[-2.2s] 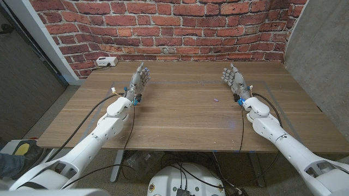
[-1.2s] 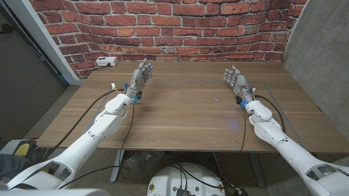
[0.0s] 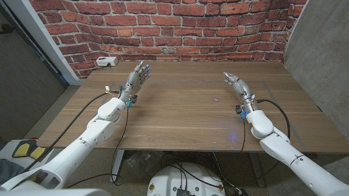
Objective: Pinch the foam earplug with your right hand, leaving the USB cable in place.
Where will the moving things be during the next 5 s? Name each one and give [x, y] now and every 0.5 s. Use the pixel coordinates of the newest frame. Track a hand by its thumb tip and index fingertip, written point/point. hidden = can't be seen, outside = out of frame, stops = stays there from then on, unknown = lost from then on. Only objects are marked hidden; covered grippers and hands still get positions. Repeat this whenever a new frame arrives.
right robot hand: [226, 73]/[224, 72] [223, 76]/[223, 74] [219, 80]/[222, 76] [217, 85]/[221, 79] [215, 89]/[219, 82] [214, 94]/[217, 85] [214, 97]/[217, 90] [214, 99]/[217, 93] [214, 100]/[217, 95] [214, 101]/[218, 97] [214, 101]/[217, 98]

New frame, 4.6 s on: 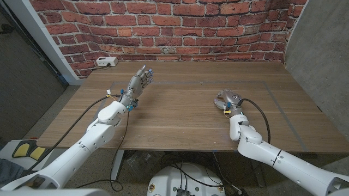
purple foam earplug: [216, 100] [216, 100] [216, 100] [214, 100] [216, 96] [217, 92] stops
right robot hand: [214, 101]/[218, 97] [214, 101]/[216, 98] [215, 101]/[216, 99] [213, 101]/[215, 98] [215, 97]/[217, 94] [216, 93]/[217, 91] stops

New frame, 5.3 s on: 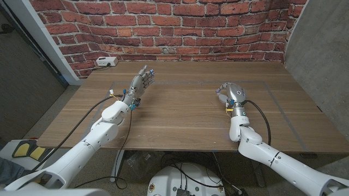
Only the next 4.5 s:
purple foam earplug: [218, 91] [216, 94] [214, 97] [214, 99] stops
right robot hand: [216, 93]/[218, 90] [215, 95]/[216, 92] [213, 98]/[215, 96] [212, 99]/[215, 97] [212, 99]/[215, 96] [211, 95]/[218, 90] [213, 85]/[216, 86] [216, 78]/[217, 80] [222, 72]/[218, 75] [226, 70]/[219, 74]

